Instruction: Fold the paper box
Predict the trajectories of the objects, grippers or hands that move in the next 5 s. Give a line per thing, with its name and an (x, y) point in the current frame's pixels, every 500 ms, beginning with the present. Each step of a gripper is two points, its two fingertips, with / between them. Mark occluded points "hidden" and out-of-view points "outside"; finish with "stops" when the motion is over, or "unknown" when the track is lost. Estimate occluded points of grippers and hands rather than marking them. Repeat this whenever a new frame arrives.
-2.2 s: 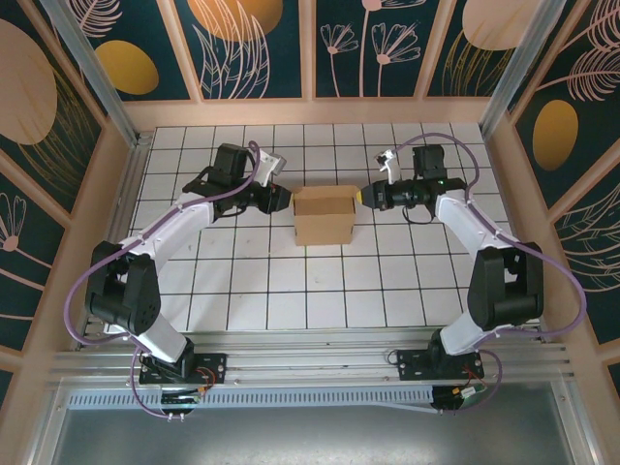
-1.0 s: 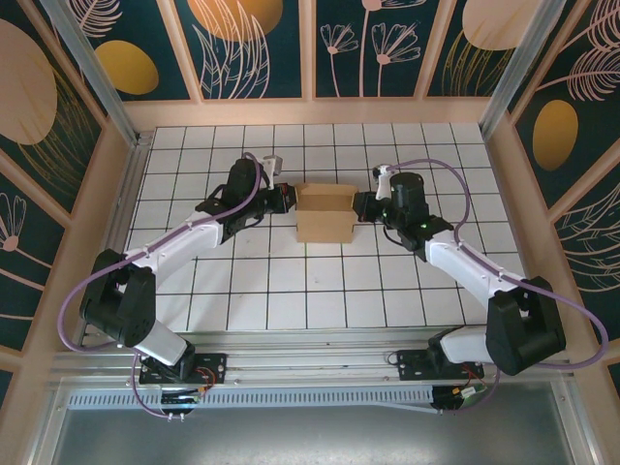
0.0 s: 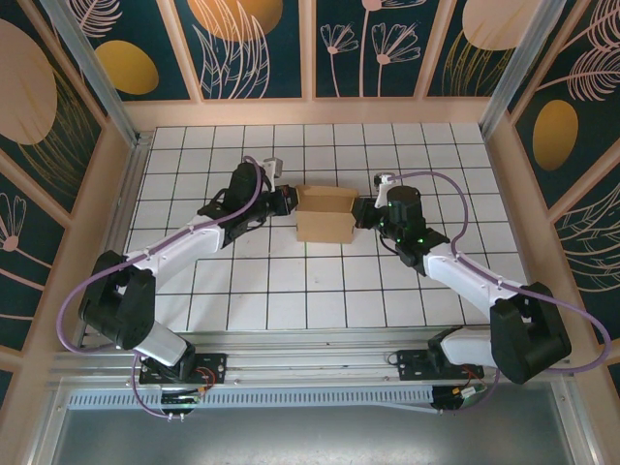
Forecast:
brown cardboard box: (325, 214) (325, 214) (325, 216) (325, 219) (329, 225) (330, 226) (332, 226) stops
robot's left gripper: (297, 196)/(297, 196) (298, 198)/(298, 198) (297, 201)/(297, 201) (298, 203)/(299, 203) (300, 215)/(310, 215) (298, 220)/(311, 221) (299, 214)/(315, 213) (298, 207)/(315, 206) (282, 197)/(300, 184) (291, 207)/(303, 191) (294, 208)/(302, 197)
robot's right gripper: (353, 202)/(355, 202) (354, 203)/(356, 203) (353, 206)/(355, 206) (352, 210)/(357, 210) (350, 218)/(363, 219) (350, 206)/(366, 207) (352, 192)/(368, 196) (361, 177)/(376, 182) (365, 184)/(377, 196) (357, 199)/(367, 210) (358, 199)/(365, 207)

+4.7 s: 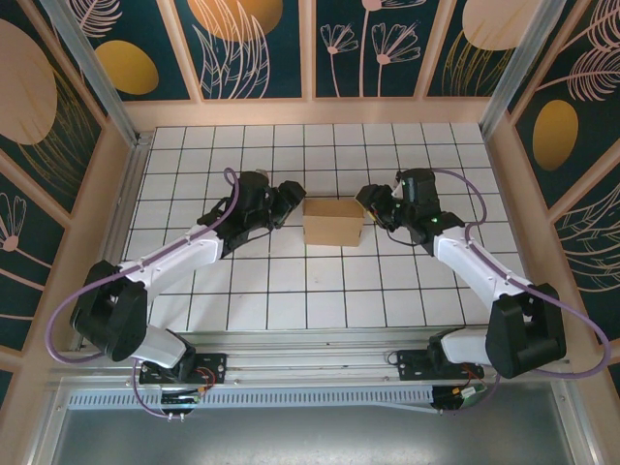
brown cardboard box: (333, 222) (333, 220) (332, 221) (332, 224) (333, 225) (333, 225) (332, 224) (333, 222) (333, 221) (337, 237) (343, 259)
robot's left gripper: (292, 207)/(303, 193) (296, 206)/(302, 198) (298, 211)/(301, 208) (286, 217)/(300, 207) (290, 215)/(302, 206) (294, 214)/(302, 207) (288, 216)/(301, 208) (288, 216)/(301, 208) (294, 217)/(304, 211) (296, 241)/(306, 236) (286, 255)/(303, 245)
robot's right gripper: (357, 198)/(365, 208) (358, 199)/(365, 207) (360, 205)/(371, 211) (359, 203)/(371, 212) (357, 216)/(365, 224) (357, 215)/(366, 221) (358, 216)/(371, 227) (358, 223)/(363, 229) (363, 216)/(365, 219) (365, 227)/(370, 230) (370, 243)/(382, 252)

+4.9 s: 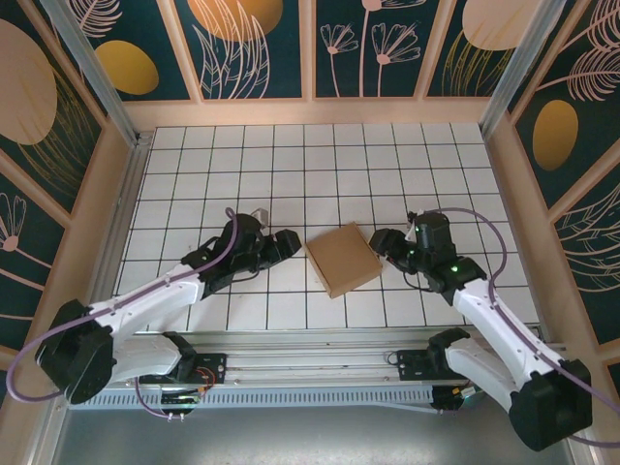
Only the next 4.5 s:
brown cardboard box: (343, 260) (342, 257) (349, 215) (358, 164) (358, 156) stops
robot's left gripper: (283, 251)/(299, 242) (299, 267)/(313, 258) (320, 222)/(328, 216) (332, 154)/(340, 147) (324, 151)/(335, 139) (259, 118)/(287, 112) (183, 214)/(221, 212) (154, 229)/(191, 222) (164, 218)/(200, 213) (162, 216)/(197, 209)
robot's right gripper: (371, 240)/(383, 249) (366, 251)/(378, 257) (371, 232)/(379, 241) (376, 168)/(383, 178) (378, 138)/(387, 150) (415, 136)/(437, 149) (424, 216)/(454, 227) (418, 213)/(449, 218) (417, 210)/(449, 214) (417, 209)/(449, 213)

